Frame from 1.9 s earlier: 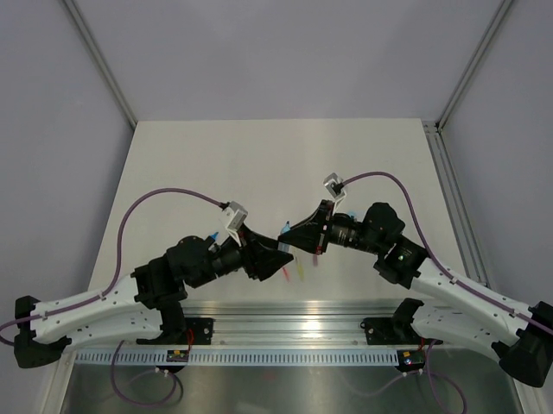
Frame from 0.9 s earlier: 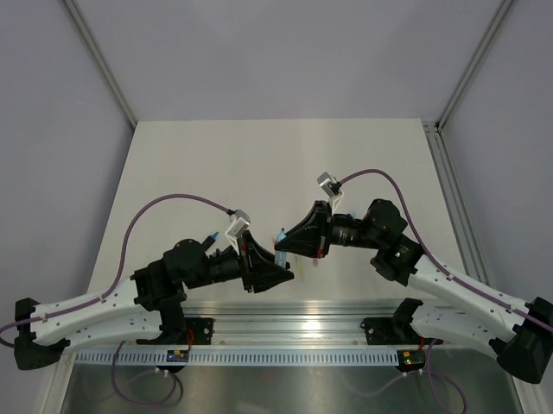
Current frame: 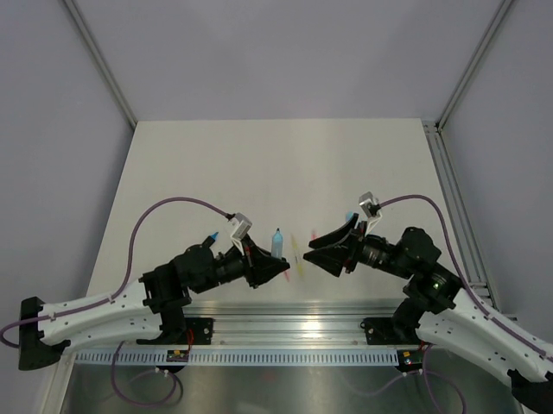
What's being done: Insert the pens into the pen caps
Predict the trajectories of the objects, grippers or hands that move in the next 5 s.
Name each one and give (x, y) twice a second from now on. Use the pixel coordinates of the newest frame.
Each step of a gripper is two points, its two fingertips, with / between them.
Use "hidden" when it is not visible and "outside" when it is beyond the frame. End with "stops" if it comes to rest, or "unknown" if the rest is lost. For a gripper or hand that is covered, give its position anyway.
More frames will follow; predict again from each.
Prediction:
light blue cap: (350, 216) (350, 216) hidden hidden (348, 222) (348, 222) (348, 221) (347, 217) (334, 215) (314, 227) (300, 229)
robot's right gripper: (304, 253)/(309, 242) (340, 229)/(353, 231) (346, 221)/(362, 225) (345, 217)/(361, 221) (342, 214)/(358, 218) (343, 216)/(356, 219) (346, 214)/(355, 216) (347, 212)/(354, 213) (332, 196)/(338, 197) (311, 219)/(316, 219) (295, 221)/(301, 221)

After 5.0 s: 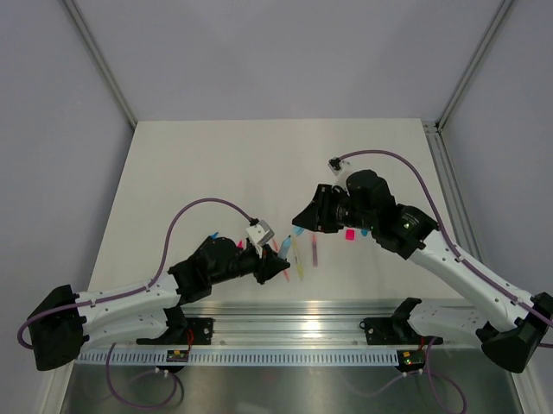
light blue highlighter: (284, 249) (284, 249) (284, 249) (284, 249) (284, 251) (282, 254) (277, 258) (273, 261) (270, 261) (275, 255) (280, 248)
light blue cap: (299, 229) (294, 238) (293, 234) (291, 235) (288, 240) (286, 245) (281, 251) (276, 254) (272, 256) hidden hidden
robot's left gripper: (287, 260)/(289, 263) (287, 260)/(289, 263) (287, 260)/(289, 263) (287, 260)/(289, 263) (287, 261)/(289, 264) (285, 263)/(287, 266) (278, 270)/(280, 273) (273, 271)/(275, 273) (267, 274)/(270, 277) (271, 268)/(274, 271) (288, 255)/(290, 257)
robot's right gripper: (295, 221)/(301, 221) (290, 229)/(296, 229) (291, 222)/(297, 222) (287, 226)/(293, 226) (284, 232)/(290, 232) (282, 236)/(289, 235) (277, 244)/(283, 244) (272, 246)/(278, 246) (266, 248)/(273, 248) (267, 237)/(274, 237) (263, 226)/(274, 226)

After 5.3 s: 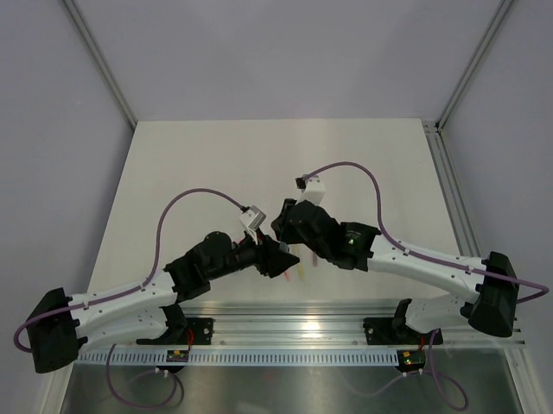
light blue highlighter: (283, 244) (295, 221) (297, 215) stops
robot's left gripper: (289, 248)/(299, 258) (262, 240)/(280, 257) (258, 240)/(280, 255) (247, 244)/(273, 253) (226, 252)/(249, 250) (228, 265)/(243, 264) (236, 261)/(240, 261) (246, 240)/(246, 240) (242, 243)/(256, 245) (235, 256)/(252, 260) (241, 254)/(252, 257)
robot's right gripper: (274, 223)/(282, 223) (287, 204)/(294, 204) (292, 198)/(298, 198) (288, 203)/(304, 203) (289, 183)/(306, 184) (293, 184)/(309, 184) (294, 182)/(309, 182) (288, 192)/(305, 192) (283, 211)/(300, 209) (289, 213)/(305, 211) (290, 215)/(306, 212)

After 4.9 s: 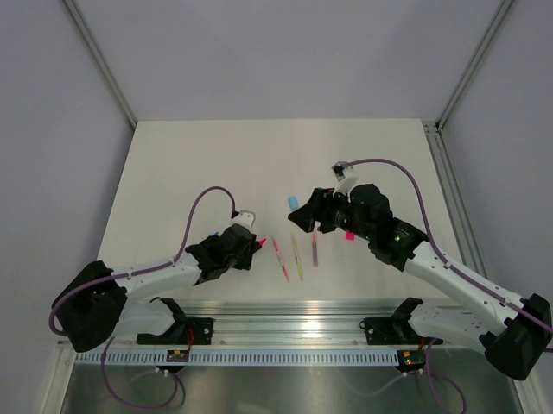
black highlighter with pink tip: (253, 248) (253, 248) hidden hidden hidden (257, 242) (264, 247) (270, 250) stops
thin orange-red pen: (281, 259) (281, 259) (281, 259) (281, 259) (281, 259) (281, 259) (292, 260) (300, 261) stops
robot's left gripper: (241, 254)/(251, 257) (238, 249)/(257, 254) (241, 253)/(258, 259) (250, 255)/(263, 259) (254, 256)/(260, 258) (251, 249)/(256, 250) (251, 239)/(254, 240) (251, 248)/(259, 249) (247, 244)/(263, 245) (244, 231)/(251, 248) (255, 247)/(255, 266)
robot's right gripper: (290, 215)/(307, 212) (289, 217)/(305, 214) (289, 217)/(305, 214) (294, 221)/(311, 217) (300, 218)/(319, 215) (297, 219)/(315, 217) (275, 222)/(288, 222) (293, 232)/(300, 231) (293, 239)/(299, 237) (278, 237)/(293, 229) (269, 253)/(285, 238)

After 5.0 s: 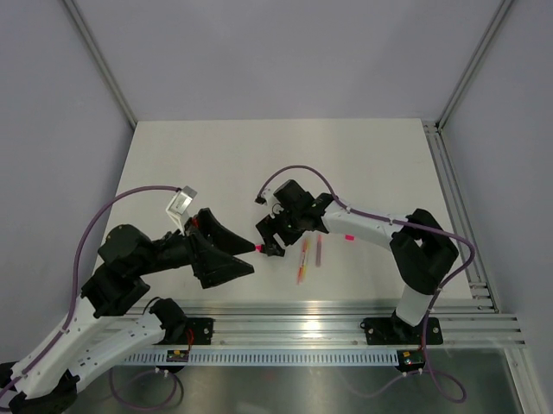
black highlighter with pink tip: (270, 250) (270, 250) (269, 251) (268, 251) (267, 252) (258, 240) (251, 227) (257, 229) (257, 230) (257, 231) (259, 235)
robot's left gripper: (255, 247)/(255, 266) (247, 240)/(256, 253) (234, 231)/(247, 243) (228, 227)/(247, 232) (225, 223)/(246, 227) (217, 233)/(240, 234) (213, 256)/(233, 253) (247, 245)/(261, 246) (260, 242)/(266, 243) stops
robot's right gripper: (269, 253)/(285, 238) (265, 260)/(280, 243) (261, 264)/(276, 247) (259, 261)/(273, 245) (263, 253)/(267, 247) (249, 238)/(255, 235) (247, 224)/(253, 223) (255, 224)/(262, 224) (252, 227)/(258, 227) (259, 232)/(277, 228) (336, 232)/(342, 234)

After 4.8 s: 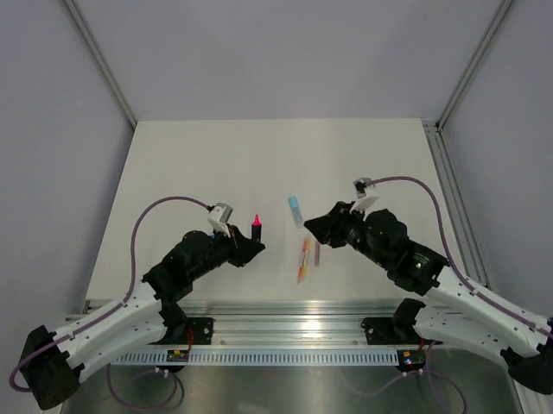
black highlighter with pink tip: (257, 233) (263, 237) (268, 241) (270, 244) (271, 246) (272, 246) (272, 246) (272, 246) (271, 245) (268, 242) (266, 242)
pink cap: hidden hidden (350, 235) (350, 235) (350, 235) (348, 234) (340, 228) hidden (277, 217) (268, 229) (267, 229)
robot's left gripper: (262, 244)/(263, 245) (267, 246)/(268, 247) (273, 254)/(274, 255) (276, 256)/(276, 258) (276, 258)/(277, 259) (277, 258)/(277, 259) (276, 258)/(277, 259) (276, 258)/(277, 259) (274, 257)/(275, 258) (272, 253)/(274, 254) (270, 252)/(272, 253)
robot's right gripper: (305, 223)/(313, 222) (346, 239)/(355, 242) (344, 232)/(356, 235) (348, 230)/(360, 233) (344, 229)/(356, 232) (342, 231)/(354, 233) (344, 230)/(351, 232) (309, 212)/(317, 213) (272, 209)/(280, 208) (267, 212)/(274, 212) (266, 213)/(274, 213)

